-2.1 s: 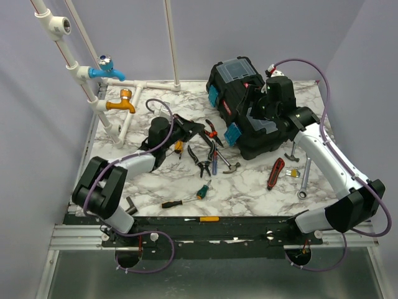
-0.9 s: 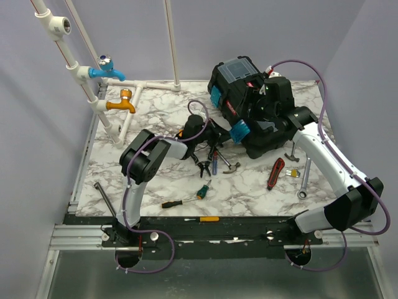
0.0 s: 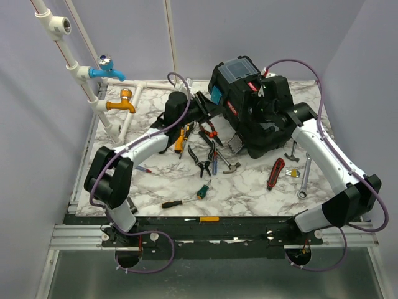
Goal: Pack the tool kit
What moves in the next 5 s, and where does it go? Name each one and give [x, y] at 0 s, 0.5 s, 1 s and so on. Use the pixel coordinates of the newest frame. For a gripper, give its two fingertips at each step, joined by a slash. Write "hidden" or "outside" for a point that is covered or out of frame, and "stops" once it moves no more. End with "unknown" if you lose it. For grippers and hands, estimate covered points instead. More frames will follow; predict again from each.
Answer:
black toolbox: [253, 107] [253, 107] [253, 107] [251, 110] [254, 124] [258, 131] [255, 124] stops
red and black utility knife: [275, 173] [275, 173] [275, 173] [275, 173] [277, 181] [280, 190] stops
robot's left gripper: [220, 110]/[223, 108] [202, 110]/[214, 99] [205, 107]/[215, 95] [186, 114]/[196, 103] [185, 130]/[194, 119] [187, 129]/[196, 119] [195, 118]/[204, 108] [202, 111]/[211, 101] [208, 107]/[216, 96] [217, 112]/[223, 100] [223, 107]/[224, 97]
robot's right gripper: [240, 114]/[260, 115] [252, 86]/[274, 89] [258, 89]/[275, 93] [260, 94]/[269, 95] [265, 110]/[275, 112] [271, 118]/[281, 121] [266, 109]/[276, 112] stops

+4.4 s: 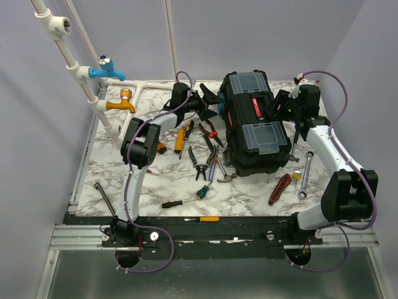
robot's left gripper: [216, 112]/[222, 100] [222, 108]/[225, 97] [221, 108]/[224, 98] [217, 106]/[223, 95] [219, 96]/[219, 96] [215, 110]/[223, 98] [224, 108]/[225, 95] [220, 98]/[220, 98] [218, 110]/[220, 97] [211, 104]/[221, 93] [215, 94]/[232, 88]

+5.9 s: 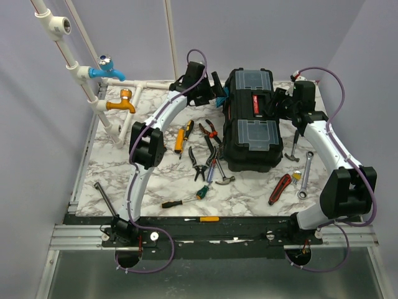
black toolbox: [252, 120] [252, 120] [250, 121] [249, 121] [249, 121] [249, 121] [249, 121] [247, 120] [244, 116] stops
robot's left gripper: [210, 102]/[225, 95] [216, 100]/[227, 94] [218, 96]/[221, 96] [190, 98]/[190, 98] [181, 101]/[200, 98] [200, 119]/[215, 115] [205, 145]/[220, 143] [208, 152]/[222, 153] [229, 162]/[242, 165] [243, 163]/[255, 170] [191, 136]/[207, 138]
robot's right gripper: [265, 108]/[275, 111] [265, 108]/[275, 111] [263, 108]/[273, 111] [262, 109]/[272, 111] [260, 108]/[275, 111] [262, 104]/[282, 107] [266, 138]/[286, 143] [263, 146]/[278, 155] [263, 137]/[278, 146] [280, 125]/[299, 134] [244, 115]/[265, 117]

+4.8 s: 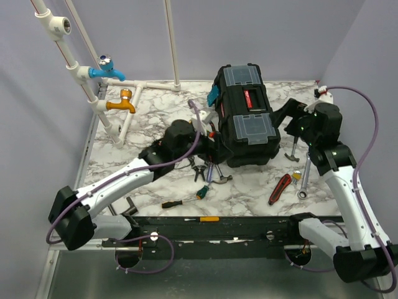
black toolbox: [246, 115] [246, 115] [256, 117] [259, 118] [259, 118] [261, 118] [265, 117] stops
small claw hammer: [294, 147] [294, 147] hidden [300, 147] stops
robot's left gripper: [219, 146]/[233, 153] [179, 140]/[196, 138] [181, 138]/[198, 134] [201, 127]/[211, 121] [208, 111]/[208, 111] [211, 113]/[211, 113] [221, 110]/[221, 110] [226, 94]/[226, 94] [216, 104]/[216, 104] [199, 105]/[203, 99] [204, 125]/[215, 116]
robot's right gripper: [270, 114]/[290, 120] [222, 127]/[244, 123] [257, 135]/[282, 134] [243, 104]/[266, 103] [211, 104]/[230, 100] [205, 104]/[223, 101] [213, 100]/[231, 99] [213, 92]/[232, 91] [214, 88]/[234, 86] [228, 92]/[250, 90] [278, 88]/[299, 92]

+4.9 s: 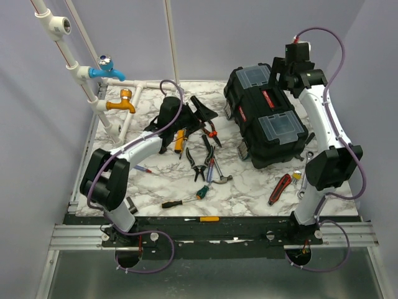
black toolbox: [266, 116] [266, 116] [260, 115] [254, 114] stops
robot's left gripper: [205, 123]/[216, 114] [200, 138]/[212, 131] [191, 144]/[203, 139] [189, 138]/[201, 132] [197, 125]/[209, 119] [201, 120]/[213, 113] [192, 122]/[204, 116] [191, 122]/[203, 116] [191, 122]/[203, 116] [191, 122]/[204, 116] [199, 118]/[212, 112]
robot's right gripper: [273, 83]/[295, 87] [274, 96]/[293, 101] [273, 97]/[285, 100] [267, 93]/[276, 98] [271, 94]/[275, 99] [267, 94]/[278, 100] [264, 99]/[278, 102] [266, 98]/[281, 96] [268, 87]/[285, 79] [254, 71]/[275, 62] [264, 88]/[287, 82]

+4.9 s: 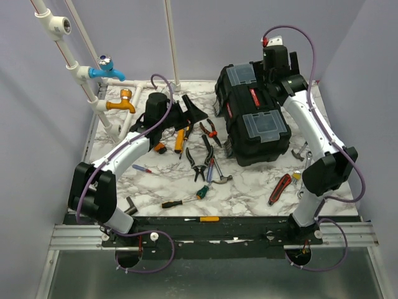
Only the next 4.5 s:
black toolbox: [252, 114] [252, 114] [252, 114] [259, 113] [264, 112] [264, 112] [262, 112] [255, 114] [240, 120] [231, 123]
long claw hammer: [215, 160] [215, 160] [215, 160] [215, 160] [215, 160] [215, 160] [215, 160] [213, 161] [206, 164] [203, 166]
black wire stripper pliers: [200, 164] [200, 164] [200, 164] [200, 164] [200, 164] [200, 164] [200, 164] [198, 164] [192, 166] [189, 166]
blue and red screwdriver: [211, 166] [211, 166] [211, 166] [211, 166] [211, 166] [211, 166] [211, 166] [209, 168] [203, 171] [200, 173]
red-handled needle-nose pliers: [212, 133] [212, 133] [212, 133] [212, 133] [212, 133] [212, 133] [212, 133] [210, 133] [205, 134] [201, 135]
robot's left gripper: [195, 121]/[207, 115] [205, 112]/[220, 107] [193, 126]/[207, 120] [194, 126]/[208, 120] [194, 124]/[208, 119] [194, 124]/[208, 119] [209, 115]/[224, 111] [221, 83]/[236, 78] [231, 96]/[244, 90] [235, 104]/[252, 98]
robot's right gripper: [266, 81]/[290, 75] [265, 99]/[286, 92] [266, 98]/[288, 93] [286, 93]/[301, 86] [281, 80]/[297, 73] [276, 82]/[300, 81] [275, 101]/[292, 109] [259, 104]/[274, 112] [253, 106]/[269, 116] [273, 100]/[290, 111]

